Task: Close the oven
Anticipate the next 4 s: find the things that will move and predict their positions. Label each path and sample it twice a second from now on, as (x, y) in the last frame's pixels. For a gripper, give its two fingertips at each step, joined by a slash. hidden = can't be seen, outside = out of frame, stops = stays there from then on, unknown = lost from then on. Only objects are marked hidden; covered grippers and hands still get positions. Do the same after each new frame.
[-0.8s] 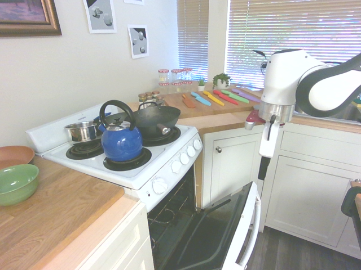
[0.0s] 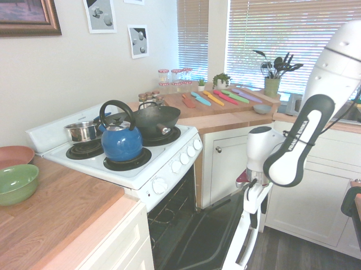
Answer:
white oven door: (213, 238) (213, 238) (213, 238) (201, 232) (197, 229) stops
robot gripper: (255, 228)/(263, 213) (252, 232)/(258, 217) (247, 241)/(252, 228) (217, 234)/(221, 225) (196, 223)/(200, 217) (245, 204)/(248, 197) (227, 210)/(234, 199) (208, 215)/(219, 201) (212, 217)/(223, 202)

